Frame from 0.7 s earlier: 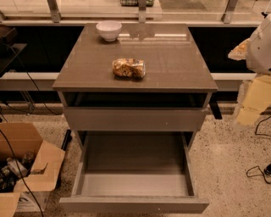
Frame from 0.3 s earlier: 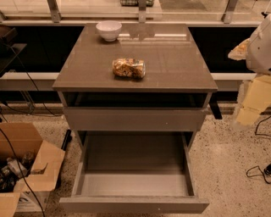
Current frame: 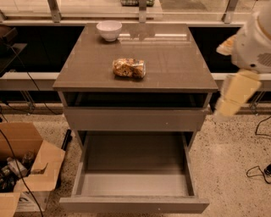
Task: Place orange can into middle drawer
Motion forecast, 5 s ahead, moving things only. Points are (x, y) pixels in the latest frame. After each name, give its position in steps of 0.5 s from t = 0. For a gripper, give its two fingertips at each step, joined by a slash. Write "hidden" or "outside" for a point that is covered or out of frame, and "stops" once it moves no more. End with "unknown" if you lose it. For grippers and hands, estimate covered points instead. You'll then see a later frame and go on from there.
orange can: (129, 68) (129, 68) (129, 68) (129, 68) (129, 68) (129, 68) (129, 68) (129, 68) (131, 68) (136, 70) (142, 72)
robot gripper: (219, 118)/(218, 50) (181, 97)/(183, 37) (166, 89)/(169, 32) (154, 83)/(160, 29) (142, 80)/(148, 32) (129, 79)/(136, 38) (125, 78)/(131, 47) (125, 78)/(129, 56) (127, 78)/(130, 60) (131, 79)/(135, 61) (138, 82)/(141, 64)

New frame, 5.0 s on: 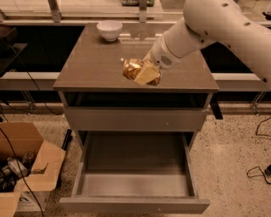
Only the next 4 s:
orange can: (142, 72) (148, 103) (141, 129) (131, 148) (128, 152) (127, 160) (129, 167) (132, 172) (135, 174)
robot gripper: (138, 82)/(141, 64) (143, 114)/(146, 93) (136, 139)/(139, 121) (125, 156)/(129, 141) (122, 159)/(127, 145) (121, 167)/(126, 153) (123, 173)/(127, 161) (126, 178)/(130, 167) (130, 178)/(134, 168)

